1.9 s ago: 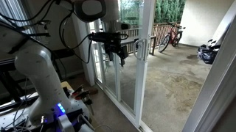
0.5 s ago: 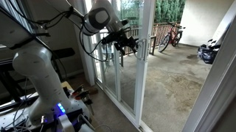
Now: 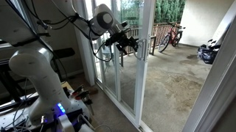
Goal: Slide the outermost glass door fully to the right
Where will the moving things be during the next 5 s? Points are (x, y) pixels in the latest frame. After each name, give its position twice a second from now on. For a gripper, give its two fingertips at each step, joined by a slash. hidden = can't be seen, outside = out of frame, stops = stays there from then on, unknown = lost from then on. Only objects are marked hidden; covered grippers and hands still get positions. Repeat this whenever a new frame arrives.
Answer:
gripper: (136, 51)/(127, 54) (134, 51)/(125, 54) (132, 49)/(124, 52) (132, 46)/(124, 50) (135, 47)/(127, 51) (136, 47)/(128, 52) (137, 46)/(129, 53) (137, 44)/(131, 53) (136, 45)/(132, 54) (131, 50)/(129, 54) (132, 52)/(132, 52)

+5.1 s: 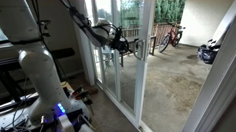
white-framed sliding glass door: (126, 54) (126, 54) (126, 54) (126, 54) (126, 54) (128, 55) (131, 56) (136, 58) (139, 59) stops
gripper: (132, 51)/(132, 52) (133, 52)/(133, 52) (132, 51)/(132, 51) (133, 48)/(133, 48) (134, 47)/(134, 48) (136, 48)/(135, 48) (142, 49)/(141, 50) (148, 51)/(148, 51) (163, 56)/(162, 57) (171, 61)/(170, 61) (154, 55)/(154, 56)

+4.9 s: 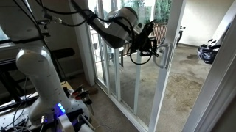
white-framed sliding glass door: (140, 59) (140, 59) (140, 59) (140, 59) (140, 59) (140, 59) (141, 60) (146, 61) (151, 62) (154, 62) (155, 63)
gripper: (159, 56)/(158, 57) (148, 54)/(148, 55) (153, 51)/(152, 51) (154, 51)/(154, 51) (158, 50)/(158, 51) (160, 50)/(159, 50) (161, 50)/(161, 51) (167, 52)/(167, 53) (175, 53)/(175, 53) (180, 53)/(180, 54) (182, 62)/(182, 62)

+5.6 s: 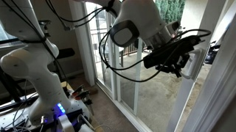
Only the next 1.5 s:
gripper: (179, 76)/(178, 76) (149, 70)/(149, 70) (136, 65)/(136, 65) (135, 63)/(133, 63)

